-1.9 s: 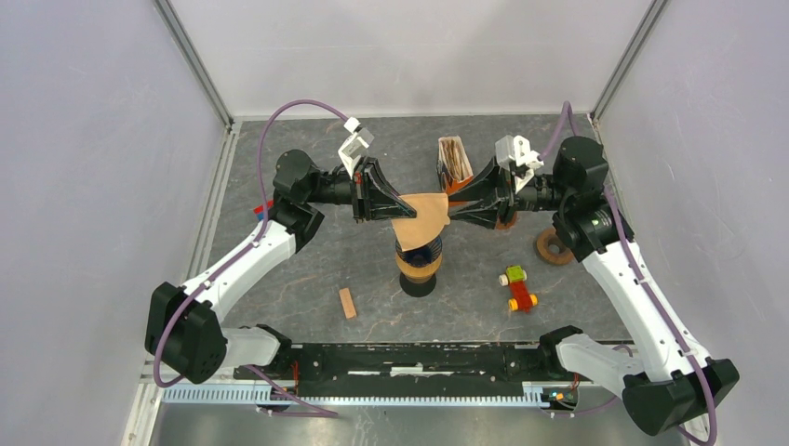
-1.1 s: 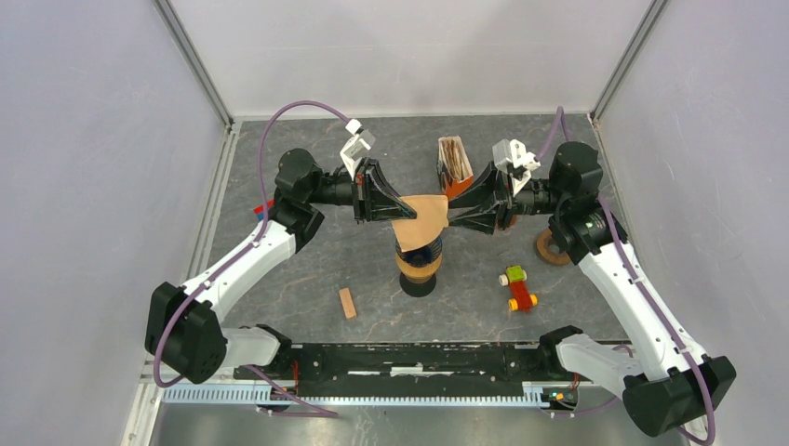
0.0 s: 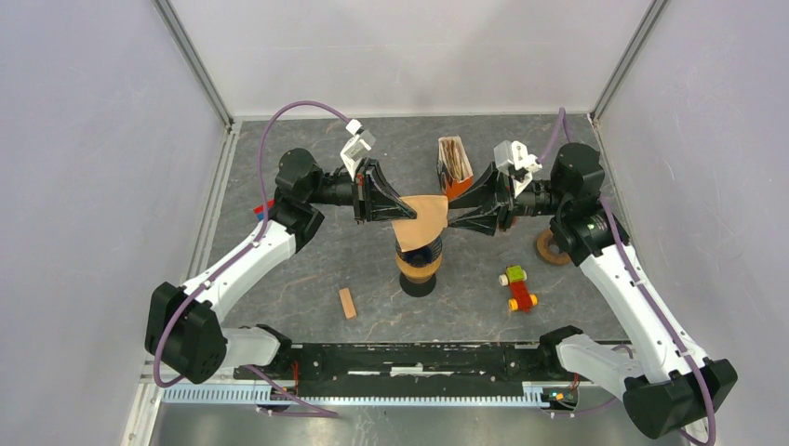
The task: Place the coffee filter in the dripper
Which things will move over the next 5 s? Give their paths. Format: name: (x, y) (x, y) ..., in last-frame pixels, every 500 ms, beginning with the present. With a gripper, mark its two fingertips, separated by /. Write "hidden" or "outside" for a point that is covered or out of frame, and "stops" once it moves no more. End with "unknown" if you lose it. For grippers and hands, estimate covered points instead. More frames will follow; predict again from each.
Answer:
brown paper coffee filter: (419, 221) (419, 219) (419, 218) (419, 219) (418, 222) (424, 206) (428, 182) (426, 173) (425, 194) (417, 207) (403, 237)
robot's left gripper: (416, 213)/(416, 213) (416, 213)/(416, 213) (416, 211)/(416, 211) (416, 213)/(416, 213) (413, 219)/(413, 219) (417, 203)/(417, 203) (423, 177)/(423, 177) (416, 173)/(415, 185) (418, 160)/(421, 186) (429, 207)/(429, 207) (408, 240)/(408, 240)
robot's right gripper: (447, 221)/(446, 206) (447, 219)/(447, 204) (447, 215)/(447, 204) (447, 213)/(447, 204) (448, 218)/(447, 210) (449, 231)/(449, 208) (426, 219)/(426, 199) (428, 196)/(428, 196) (430, 211)/(430, 211) (432, 218)/(433, 214) (446, 238)/(447, 215)

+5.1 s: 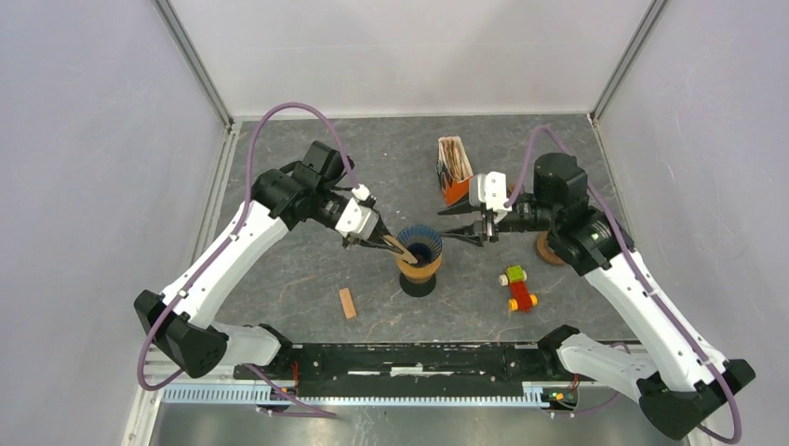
brown paper coffee filter: (399, 248) (399, 245) (402, 242) (403, 240) (405, 240) (406, 237) (407, 232) (409, 224) (419, 177) (430, 151) (433, 154)
robot's left gripper: (404, 251)/(404, 251) (403, 248)/(403, 248) (406, 244)/(406, 244) (407, 242)/(407, 242) (408, 242)/(408, 242) (410, 237)/(410, 237) (411, 234)/(411, 234) (413, 228)/(412, 232) (407, 154)/(417, 183) (401, 138)/(424, 146) (414, 146)/(432, 143)
robot's right gripper: (438, 232)/(438, 213) (418, 239)/(416, 220) (412, 239)/(409, 221) (410, 243)/(408, 226) (409, 237)/(408, 223) (410, 242)/(409, 230) (413, 237)/(412, 232) (416, 230)/(416, 230) (432, 175)/(432, 175) (442, 156)/(442, 156) (440, 156)/(440, 156)

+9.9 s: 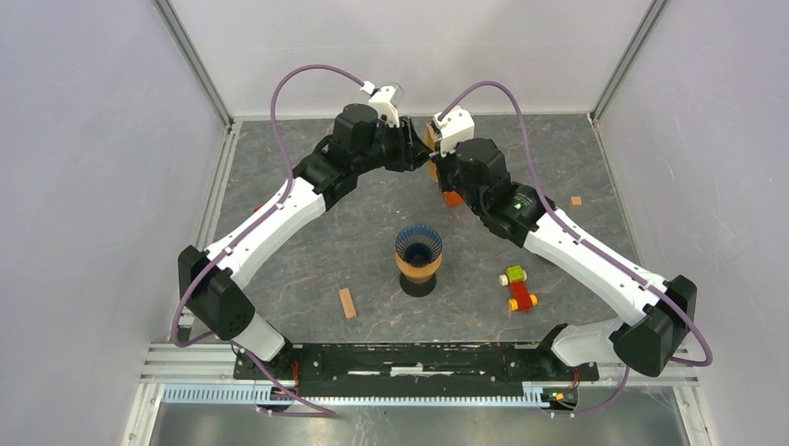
brown paper coffee filter: (434, 154) (432, 156) (430, 158) (429, 160) (427, 159) (426, 159) (426, 161) (428, 165) (432, 173) (434, 178) (438, 192)
robot's left gripper: (421, 152)/(432, 153) (421, 162)/(435, 163) (424, 160)/(431, 161) (426, 157)/(426, 157) (423, 155)/(423, 155) (413, 147)/(414, 148) (410, 146)/(410, 146) (419, 151)/(419, 151) (429, 163)/(429, 163) (430, 167)/(430, 167) (432, 180)/(432, 180)
robot's right gripper: (439, 158)/(439, 158) (438, 159)/(438, 159) (438, 159)/(438, 159) (444, 161)/(444, 161) (447, 159)/(447, 159) (446, 161)/(446, 161) (449, 161)/(449, 161) (443, 166)/(455, 160) (439, 165)/(457, 151) (448, 159)/(467, 146) (444, 170)/(462, 151)

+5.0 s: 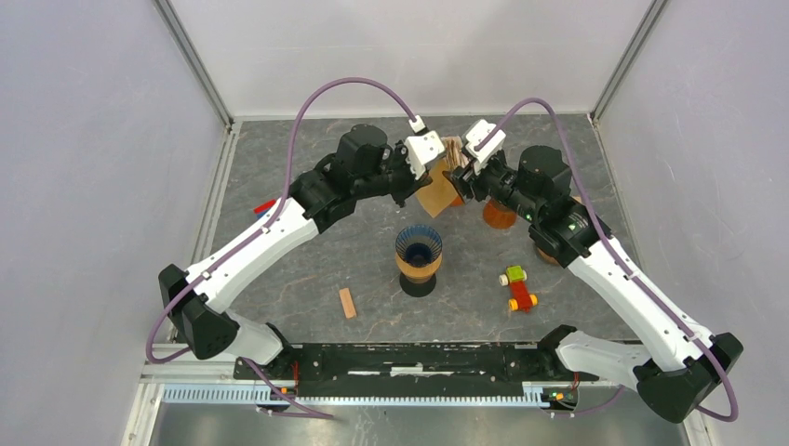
brown paper coffee filter: (438, 192) (436, 201) (438, 211) (439, 218) (440, 223) (442, 223) (444, 221) (448, 213) (448, 213) (450, 213) (451, 204)
robot's left gripper: (432, 180)/(432, 180) (432, 189)/(432, 189) (432, 199)/(432, 199) (434, 201)/(434, 201) (435, 210)/(435, 210) (435, 211)/(435, 211) (436, 210)/(436, 211) (436, 187)/(440, 201) (441, 196)/(441, 196) (442, 199)/(442, 199) (435, 179)/(443, 201)
robot's right gripper: (444, 171)/(462, 151) (441, 183)/(461, 156) (441, 191)/(456, 163) (439, 198)/(451, 170) (442, 202)/(453, 174) (443, 202)/(450, 182) (447, 195)/(448, 190) (452, 186)/(452, 186) (449, 190)/(450, 188) (449, 192)/(451, 187) (452, 185)/(452, 185)

